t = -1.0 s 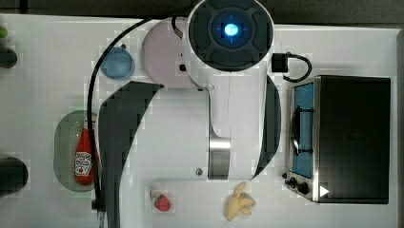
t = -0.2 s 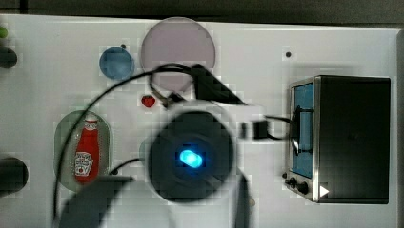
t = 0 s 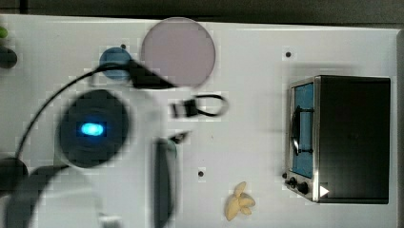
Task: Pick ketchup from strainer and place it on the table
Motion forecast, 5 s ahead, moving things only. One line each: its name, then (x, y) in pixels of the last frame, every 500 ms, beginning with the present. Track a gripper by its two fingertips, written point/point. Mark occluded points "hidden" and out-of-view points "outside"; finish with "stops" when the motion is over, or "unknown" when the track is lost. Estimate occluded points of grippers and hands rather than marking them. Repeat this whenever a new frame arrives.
red ketchup bottle: hidden (87, 151) (87, 151) (87, 151) (87, 151) (87, 151) (82, 154) (60, 129) (87, 102) (151, 79) hidden
gripper: (177, 127)/(142, 105) (88, 138)/(51, 132) (61, 154)/(24, 156) (87, 162)/(57, 163) (92, 163)/(64, 162) (94, 161)/(76, 160) (87, 167)/(67, 165) (49, 150)/(25, 144) (73, 119)/(48, 109) (168, 94)/(148, 81) (227, 99)/(208, 87)

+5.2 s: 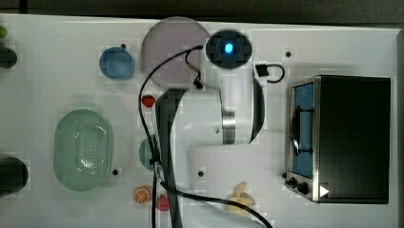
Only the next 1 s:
gripper: (230, 106)/(211, 95) (216, 127)/(198, 117) (219, 139)/(194, 128)

